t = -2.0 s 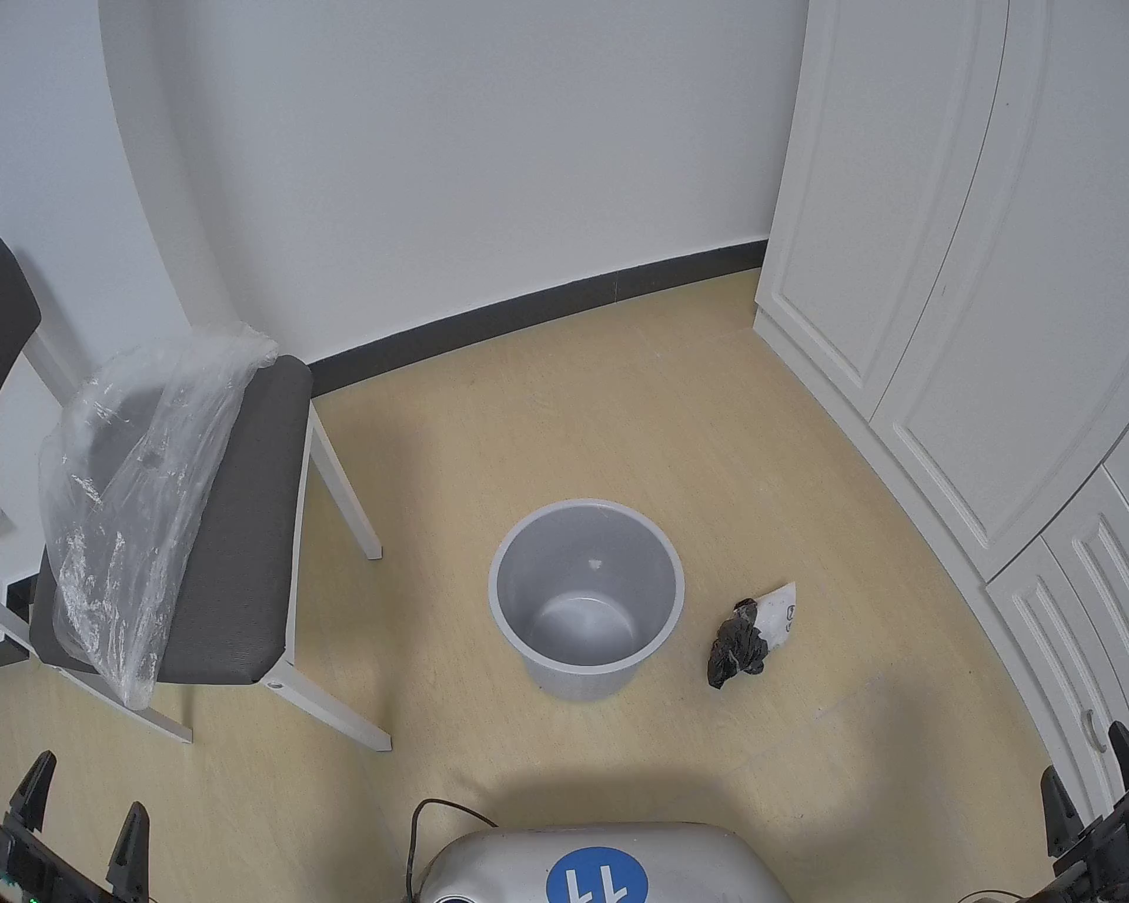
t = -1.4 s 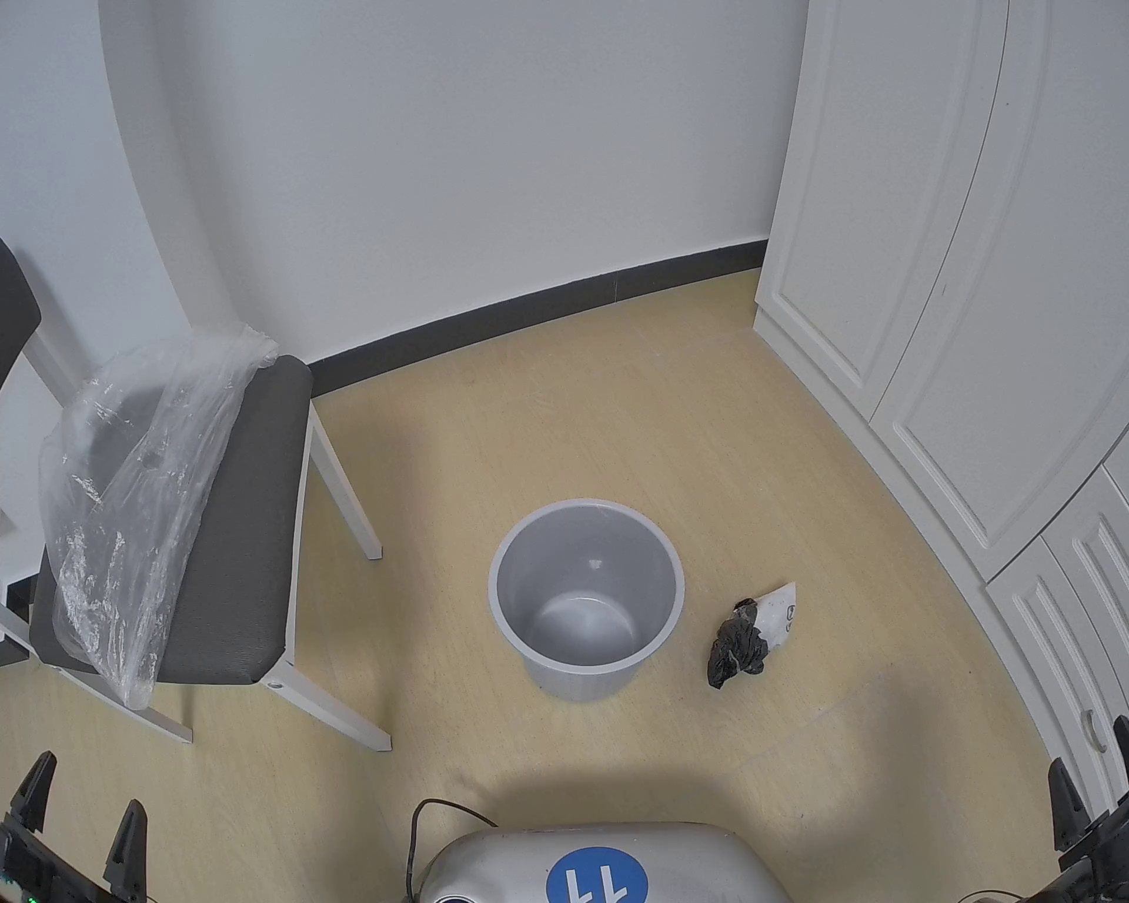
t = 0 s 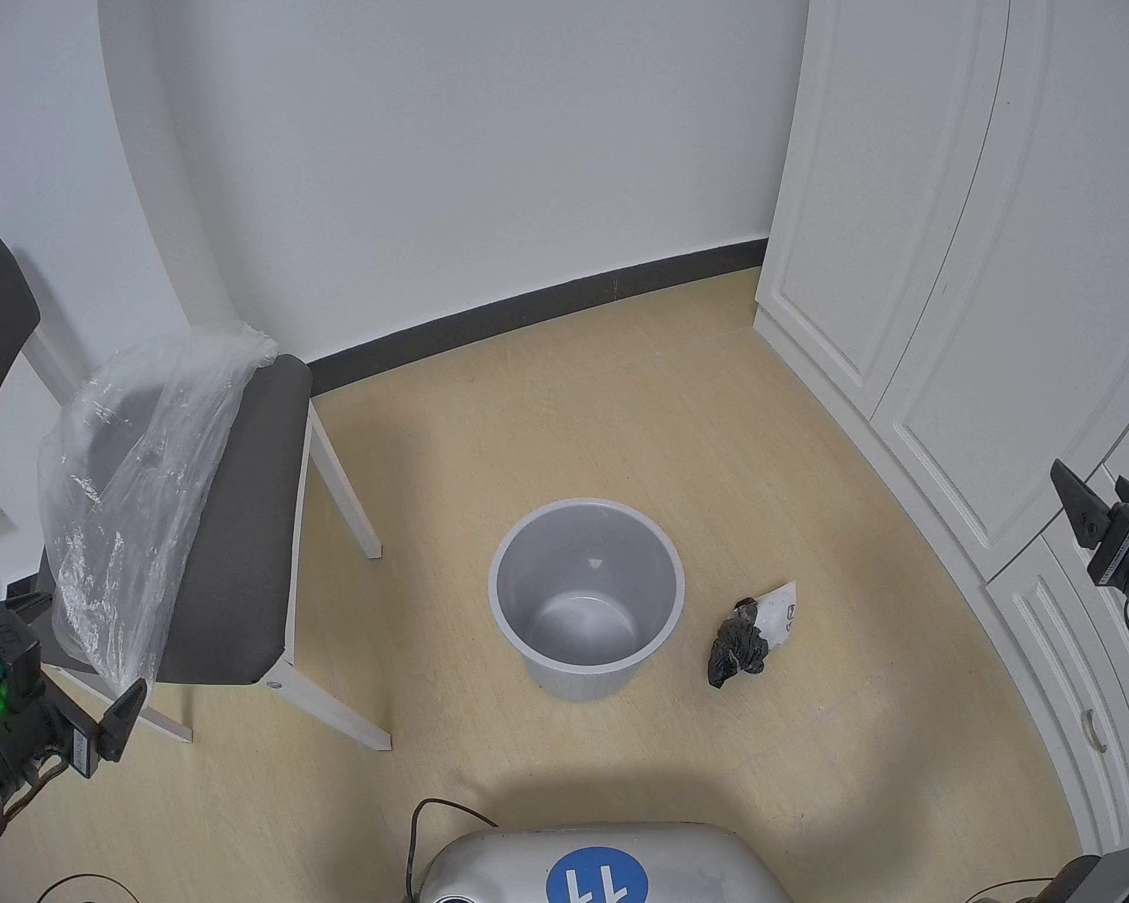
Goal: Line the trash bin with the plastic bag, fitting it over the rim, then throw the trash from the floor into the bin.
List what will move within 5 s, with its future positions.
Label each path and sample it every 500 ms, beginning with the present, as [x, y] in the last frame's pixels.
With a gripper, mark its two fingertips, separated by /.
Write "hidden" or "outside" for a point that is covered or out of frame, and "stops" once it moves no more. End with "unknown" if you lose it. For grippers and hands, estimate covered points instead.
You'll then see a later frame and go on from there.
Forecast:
clear plastic bag: [138, 490] [138, 490] [138, 490] [138, 490] [137, 489] [136, 484] [134, 480] [162, 491] [254, 481] [388, 456] [496, 436]
robot's left gripper: [49, 599]/[139, 681] [70, 599]/[152, 676] [71, 600]/[146, 680] [72, 585]/[145, 660] [70, 589]/[141, 658] [96, 616]/[100, 620] [74, 594]/[78, 597] [89, 519]/[95, 523] [135, 342]/[142, 343] [247, 232]/[255, 232] [313, 226]/[322, 227]
robot's right gripper: [1058, 465]/[1119, 481] [1029, 489]/[1095, 497] [1023, 495]/[1090, 499] [1024, 493]/[1091, 499] [1027, 492]/[1093, 498] [1026, 493]/[1092, 499] [1018, 486]/[1084, 494] [955, 484]/[1028, 498] [873, 561]/[951, 557] [828, 578]/[901, 581] [825, 537]/[885, 558]

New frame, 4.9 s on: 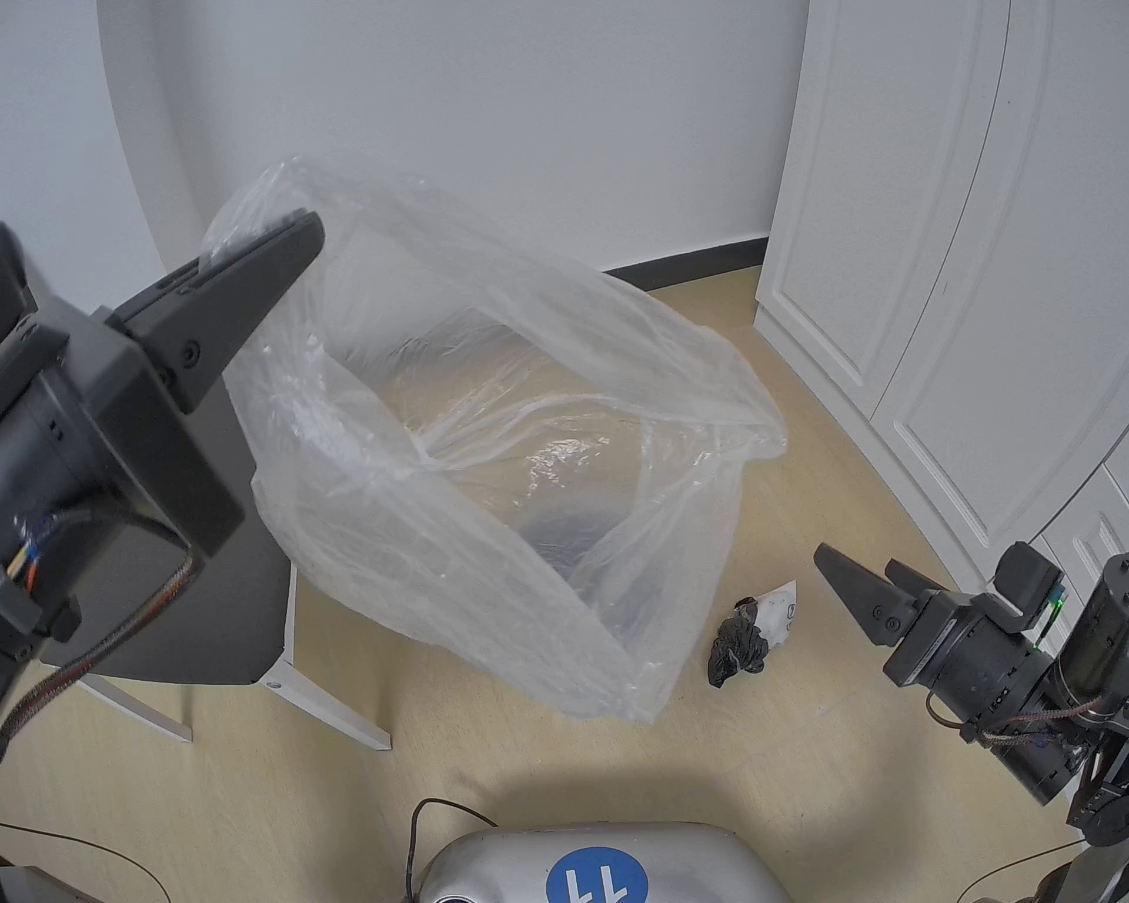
clear plastic bag: [496, 436] [498, 437] [502, 443] [516, 450] [519, 452] [524, 454] [533, 471] [540, 523] [569, 537] [597, 548] [617, 546]
robot's left gripper: [306, 226]/[315, 226] [332, 190]/[342, 189] [390, 101]/[402, 96] [406, 95]/[419, 89] [424, 83]/[438, 76] [445, 78]/[460, 70] [451, 88]/[466, 80] [346, 312]/[354, 312] [324, 412]/[331, 412] [306, 454]/[313, 454] [297, 476]/[303, 476]
robot's right gripper: [823, 552]/[890, 566] [827, 514]/[878, 547] [801, 547]/[859, 573] [770, 568]/[831, 586] [739, 551]/[801, 569] [718, 559]/[781, 573] [751, 527]/[754, 528] [770, 529]/[774, 530] [813, 496]/[817, 497] [849, 461]/[853, 463] [888, 436]/[892, 437]

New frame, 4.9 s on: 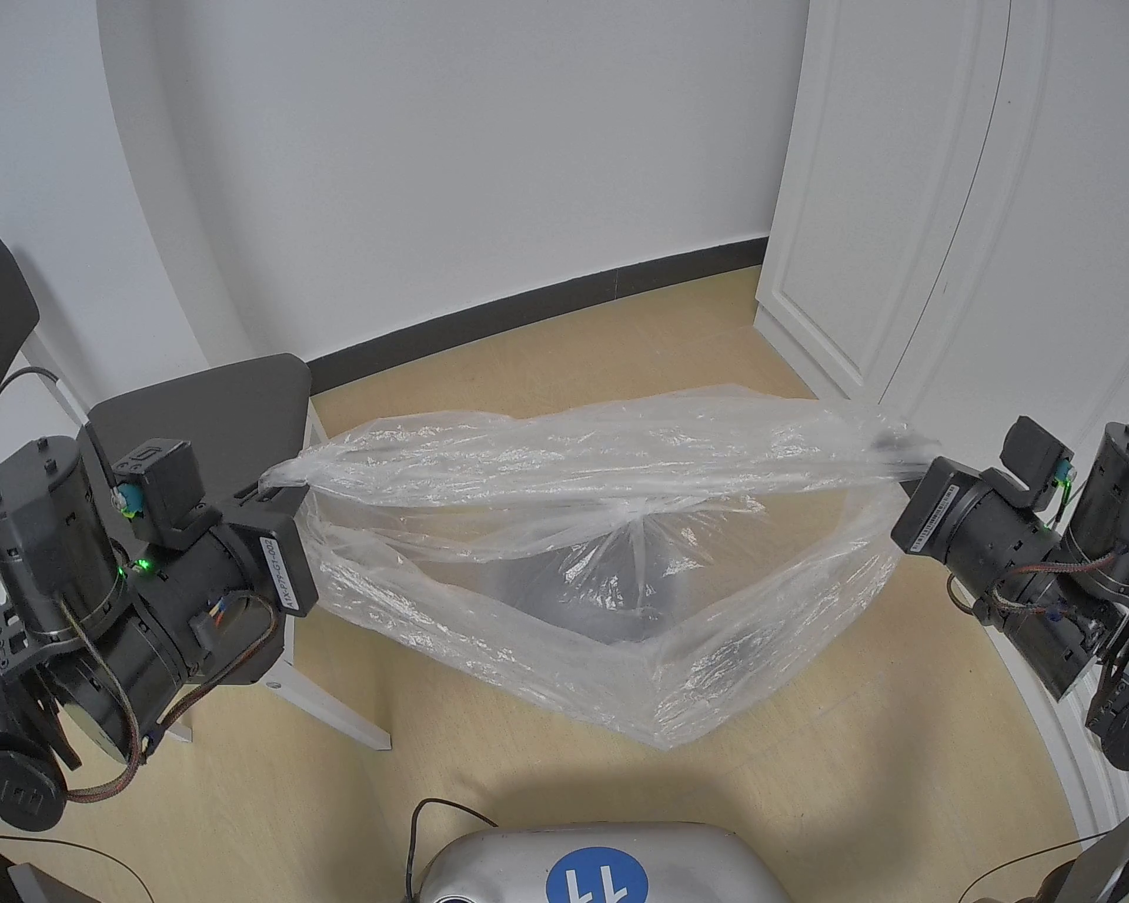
clear plastic bag: [616, 545] [622, 550] [624, 555] [616, 564] [607, 572] [603, 588] [606, 600] [619, 578] stops
robot's left gripper: [296, 473]/[303, 474] [289, 475]/[296, 476] [338, 467]/[345, 468] [419, 458]/[426, 459] [490, 474]/[497, 475] [517, 505]/[523, 506] [508, 509]/[514, 510] [512, 482]/[517, 482] [488, 466]/[493, 466] [481, 512]/[485, 511] [478, 527]/[482, 527]
robot's right gripper: [881, 439]/[885, 441] [898, 447]/[902, 448] [872, 476]/[877, 476] [797, 461]/[801, 461] [709, 480]/[714, 481] [693, 521]/[697, 522] [694, 530]/[697, 531] [734, 505]/[738, 506] [745, 486]/[748, 488] [748, 486]/[751, 487] [756, 496]/[759, 498]

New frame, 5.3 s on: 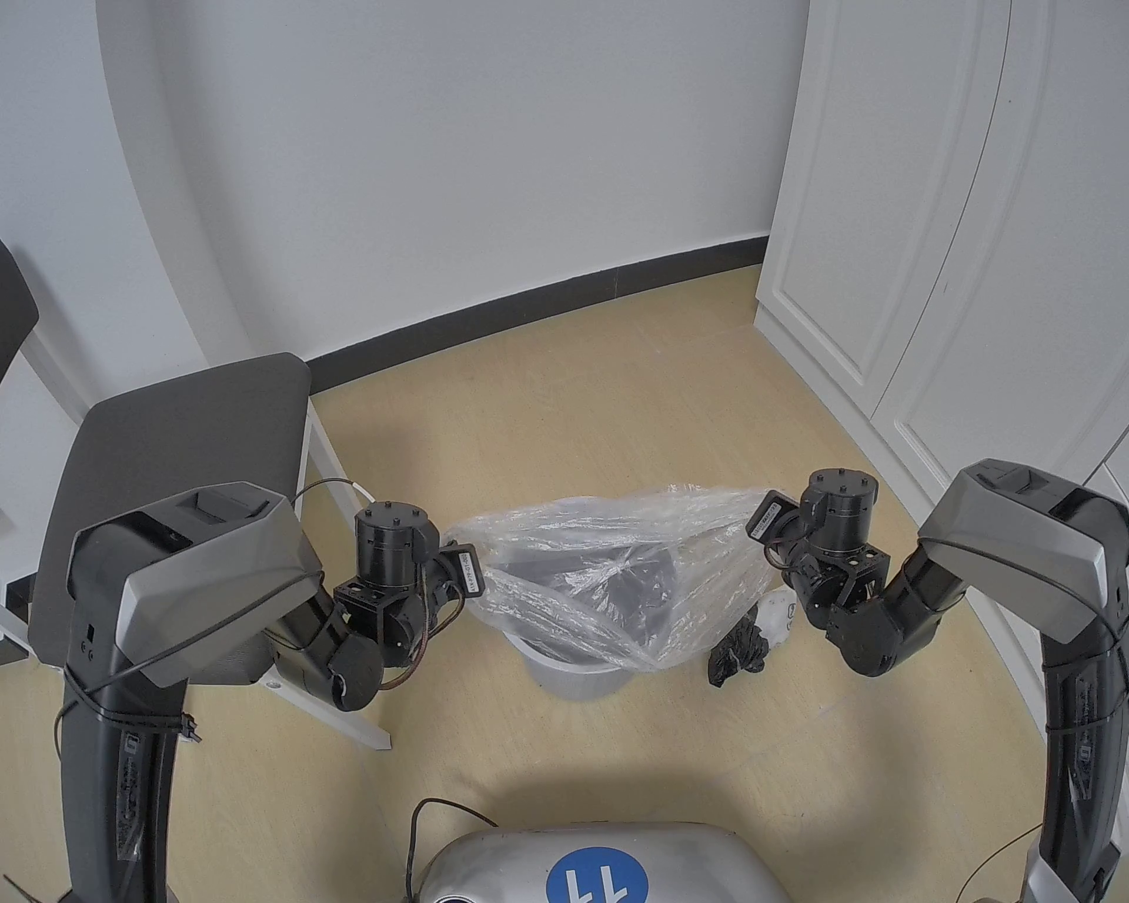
clear plastic bag: [616, 573] [623, 586] [627, 602] [626, 615] [614, 623] [610, 612] [612, 627] [621, 642] [619, 655] [610, 640] [608, 607]
robot's left gripper: [448, 546]/[452, 546] [425, 580]/[429, 580] [417, 598]/[422, 598] [409, 610]/[414, 610] [420, 610]/[425, 610] [439, 592]/[444, 592] [420, 629]/[424, 629] [401, 656]/[406, 657] [399, 671]/[404, 672] [422, 644]/[427, 645] [441, 589]/[445, 589]
robot's right gripper: [779, 499]/[782, 501] [795, 514]/[798, 515] [808, 544]/[812, 545] [814, 554]/[818, 555] [784, 574]/[788, 575] [768, 571]/[772, 573] [796, 599]/[800, 599] [820, 608]/[824, 608] [815, 629]/[819, 629] [786, 633]/[790, 633] [770, 578]/[774, 579]

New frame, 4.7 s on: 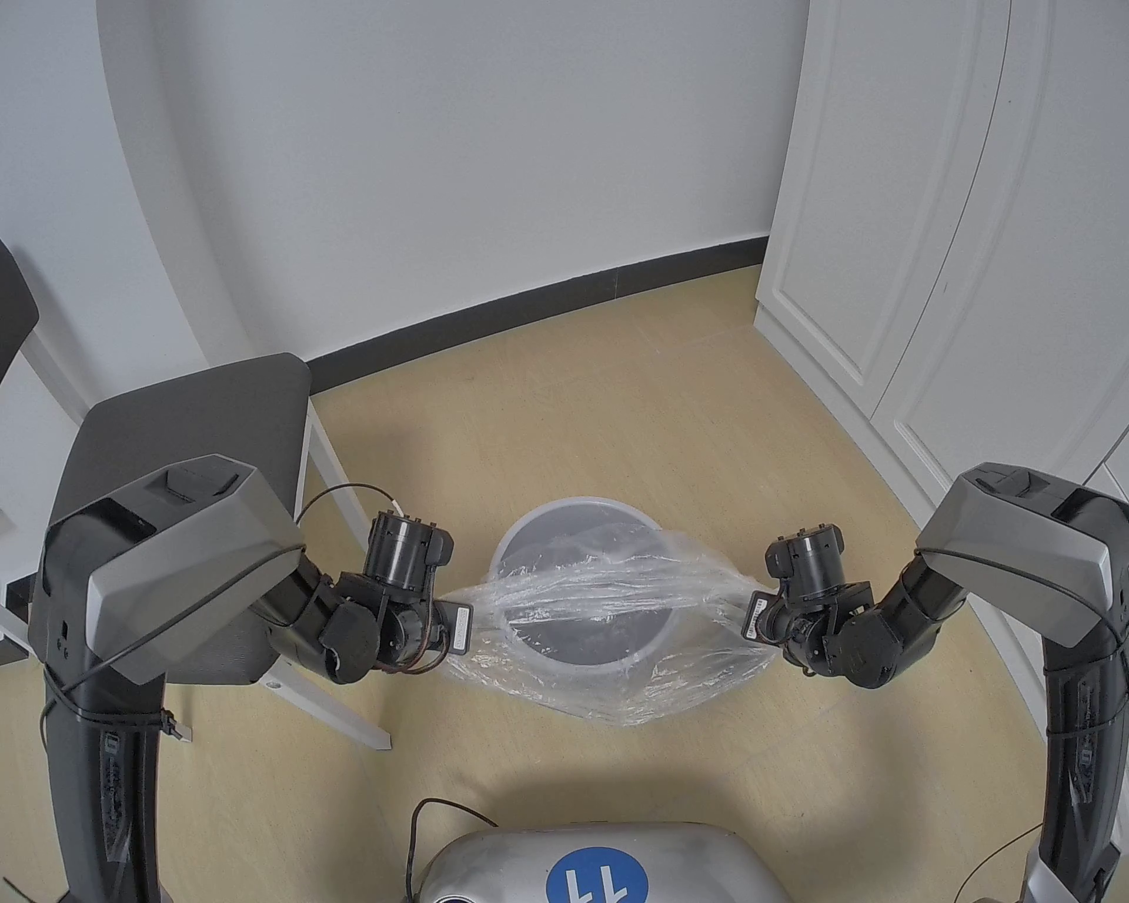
clear plastic bag: [607, 626] [609, 594] [605, 615] [612, 628] [621, 620] [617, 623] [609, 629] [601, 634] [598, 635] [596, 635] [592, 618]
robot's left gripper: [436, 614]/[440, 614] [436, 577]/[440, 577] [433, 603]/[437, 603] [438, 596]/[443, 596] [433, 602]/[438, 602] [423, 611]/[427, 611] [430, 606]/[435, 606] [395, 623]/[477, 636] [356, 617]/[441, 640] [335, 608]/[420, 629] [321, 604]/[405, 622]
robot's right gripper: [775, 613]/[779, 614] [772, 571]/[775, 572] [779, 598]/[782, 599] [738, 613]/[807, 620] [806, 614]/[855, 616] [836, 601]/[882, 606] [743, 506]/[818, 513] [610, 551]/[693, 515] [606, 639]/[674, 583] [636, 610]/[648, 601] [631, 511]/[635, 509]

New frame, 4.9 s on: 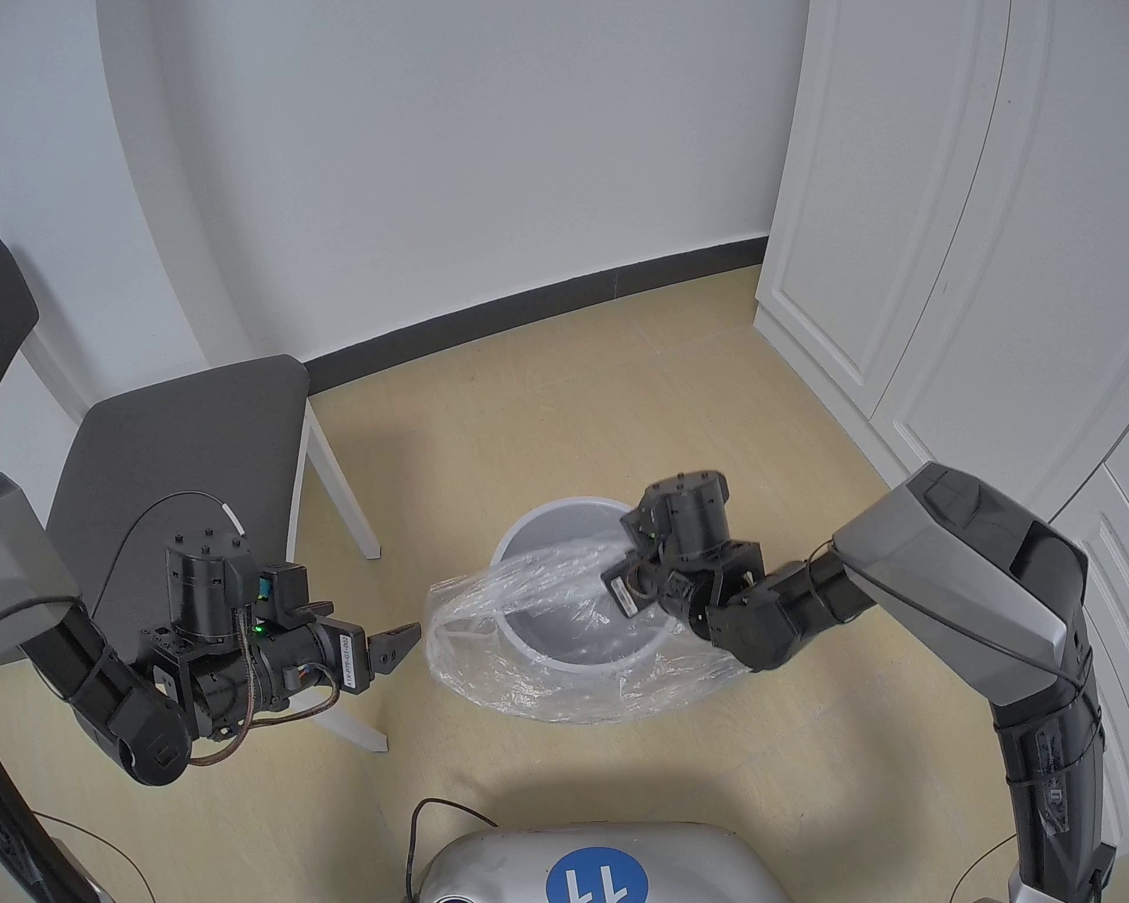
clear plastic bag: [591, 628] [594, 580] [590, 565] [581, 590] [592, 583] [591, 570] [587, 579] stops
robot's left gripper: [324, 606]/[408, 624] [319, 602]/[402, 619] [324, 608]/[406, 626] [326, 622]/[407, 640] [341, 633]/[421, 651] [387, 638]/[470, 661] [435, 625]/[521, 653] [469, 586]/[552, 610] [447, 540]/[526, 554] [450, 497]/[527, 506] [446, 500]/[521, 504]
robot's right gripper: [631, 549]/[635, 546] [626, 421]/[630, 419] [578, 429]/[583, 428] [577, 478]/[581, 477] [605, 477]/[609, 477] [594, 437]/[675, 432] [597, 498]/[677, 489] [623, 502]/[706, 514] [653, 527]/[734, 542] [678, 575]/[755, 582] [696, 520]/[761, 547]

